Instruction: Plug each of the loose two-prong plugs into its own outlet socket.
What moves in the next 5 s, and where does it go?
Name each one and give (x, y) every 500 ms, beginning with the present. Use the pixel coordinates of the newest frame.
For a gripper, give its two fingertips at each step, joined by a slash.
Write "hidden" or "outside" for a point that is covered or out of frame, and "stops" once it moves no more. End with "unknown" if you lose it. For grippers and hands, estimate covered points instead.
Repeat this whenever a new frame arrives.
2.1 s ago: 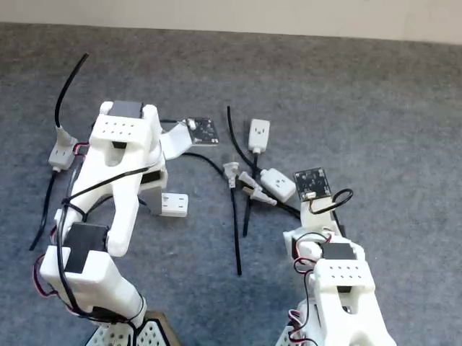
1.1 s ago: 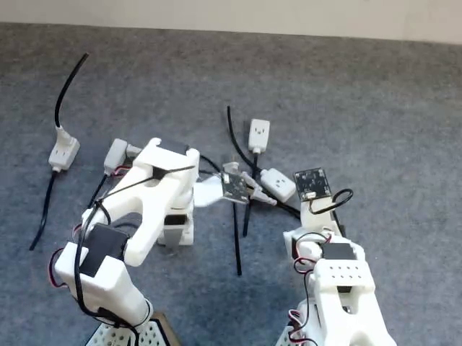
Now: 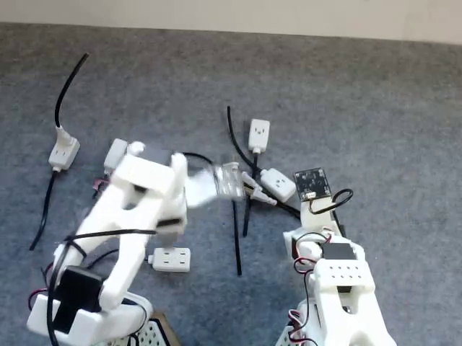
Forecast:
white two-prong plug with black cord: (261, 195) (261, 195) hidden (259, 195) hidden hidden (239, 230) (213, 256) (205, 260) (206, 261) (216, 257)
white two-prong plug with black cord: (250, 181) (250, 181) hidden hidden hidden hidden hidden hidden hidden (243, 221) (243, 221)
white two-prong plug with black cord: (231, 173) (231, 173) (231, 173) (231, 173) hidden hidden (222, 172) stops
left gripper: (166, 226)/(166, 249) (75, 170)/(90, 181) (1, 217)/(15, 222) (6, 221)/(22, 227) stops
right gripper: (303, 225)/(319, 220) (273, 206)/(289, 194) (256, 208)/(273, 193) (260, 205)/(273, 190) (256, 212)/(265, 195) (254, 220)/(260, 207) (246, 239)/(250, 228) (217, 265)/(222, 254) (209, 270)/(214, 256) (209, 272)/(216, 253) (219, 267)/(226, 249)

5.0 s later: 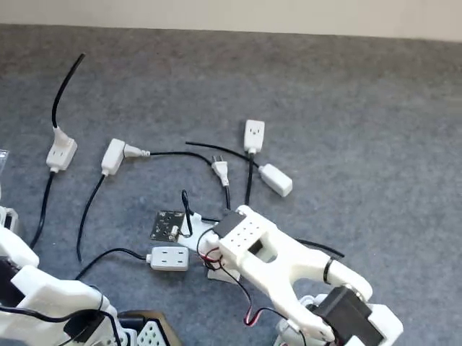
white two-prong plug with black cord: (217, 257) (213, 254) (199, 235) (183, 226) (173, 240) (180, 234) (178, 229) (186, 218) (182, 221) (174, 217) (189, 199)
left gripper: (6, 221)/(22, 227) (6, 220)/(22, 226) (16, 204)/(33, 212) (63, 163)/(93, 175) (101, 179)/(152, 196) (119, 203)/(176, 224) (120, 203)/(176, 223) (116, 197)/(173, 213) (139, 208)/(180, 244) (87, 192)/(143, 213) (47, 186)/(104, 198)
right gripper: (219, 267)/(226, 249) (215, 262)/(220, 251) (202, 244)/(208, 234) (186, 238)/(193, 229) (177, 253)/(185, 243) (183, 246)/(191, 236) (182, 240)/(190, 230) (191, 226)/(198, 216) (188, 224)/(202, 209) (232, 219)/(246, 201) (275, 219)/(293, 198)

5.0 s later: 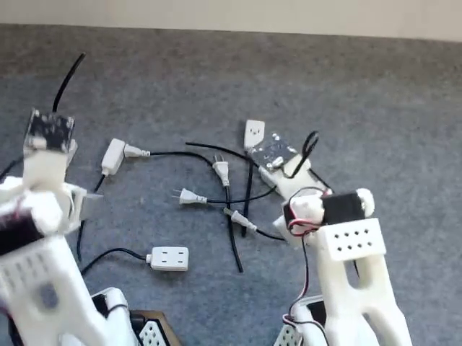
white two-prong plug with black cord: (191, 197) (191, 197) hidden hidden (191, 197) (191, 193) (187, 219) (183, 234) (185, 228) (188, 214) (187, 198)
left gripper: (45, 186)/(102, 197) (25, 180)/(72, 197) (4, 202)/(44, 218) (4, 202)/(44, 218) (4, 202)/(44, 218) (11, 180)/(55, 198) (69, 173)/(123, 200) (110, 174)/(169, 203) (120, 183)/(179, 205) (119, 186)/(177, 210) (102, 186)/(157, 215)
right gripper: (278, 219)/(296, 198) (201, 207)/(209, 185) (189, 207)/(194, 187) (192, 208)/(196, 190) (193, 205)/(196, 192) (191, 202)/(197, 190) (189, 228)/(196, 217) (187, 244)/(195, 233) (189, 239)/(198, 228) (195, 228)/(203, 217) (199, 218)/(206, 208)

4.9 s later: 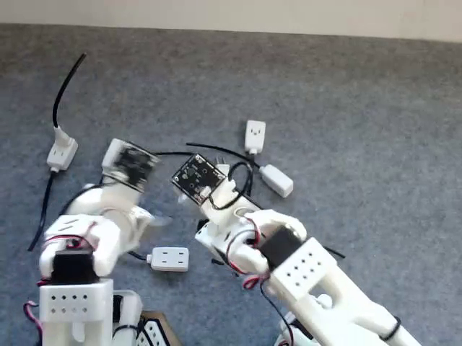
white two-prong plug with black cord: (188, 200) (183, 190) (187, 200) (189, 197) (190, 195) (190, 195) (190, 195) (190, 195) (190, 194) stops
left gripper: (115, 189)/(171, 221) (47, 177)/(103, 190) (8, 168)/(49, 183) (0, 167)/(40, 185) (0, 172)/(35, 188) (0, 173)/(34, 188) (0, 173)/(34, 188) (0, 173)/(33, 189) (0, 173)/(33, 189) (0, 173)/(34, 189) (5, 172)/(41, 189)
right gripper: (199, 220)/(206, 210) (199, 210)/(206, 201) (203, 218)/(210, 208) (199, 209)/(206, 196) (192, 203)/(201, 189) (188, 202)/(198, 187) (191, 203)/(200, 188) (188, 208)/(196, 190) (189, 203)/(196, 190) stops

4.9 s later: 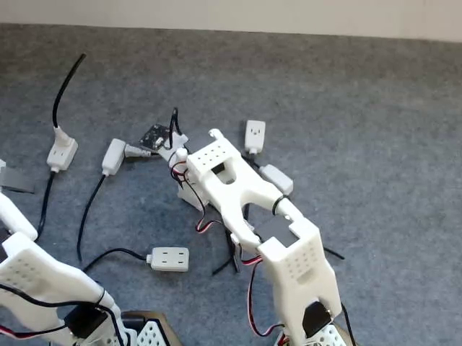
white two-prong plug with black cord: (188, 190) (180, 200) (172, 210) (167, 216) (167, 214) (169, 217) (172, 219) (174, 217) (179, 215) (183, 213) (185, 210)
left gripper: (0, 174)/(35, 190) (24, 164)/(67, 183) (47, 154)/(99, 175) (71, 157)/(128, 179) (93, 179)/(151, 200) (105, 189)/(163, 212) (107, 190)/(165, 212) (103, 188)/(163, 205) (95, 184)/(158, 196) (88, 179)/(153, 187) (91, 180)/(154, 188)
right gripper: (189, 199)/(198, 190) (181, 209)/(189, 200) (172, 220)/(181, 211) (167, 226)/(176, 216) (168, 225)/(177, 215) (171, 227)/(179, 217) (173, 229)/(181, 219) (175, 228)/(184, 218) (179, 225)/(188, 215) (184, 223)/(192, 213) (186, 220)/(194, 211)

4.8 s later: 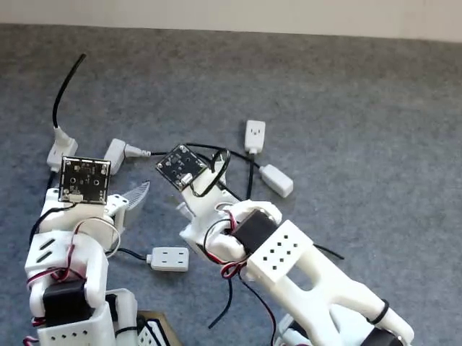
white two-prong plug with black cord: (186, 211) (182, 209) (182, 205) (188, 199) (181, 185) (176, 188) (183, 190) (185, 191) (184, 199) (183, 198) (188, 191)
left gripper: (83, 177)/(149, 182) (103, 186)/(162, 197) (110, 189)/(165, 203) (95, 183)/(157, 194) (61, 173)/(122, 179) (17, 159)/(66, 173) (4, 157)/(48, 177) stops
right gripper: (186, 221)/(195, 212) (185, 219)/(194, 209) (186, 216)/(195, 206) (191, 210)/(200, 201) (183, 197)/(192, 188) (179, 200)/(188, 190) (203, 212)/(213, 199) (206, 215)/(217, 200) (189, 214)/(199, 200) (184, 208)/(192, 197) (190, 201)/(199, 191)

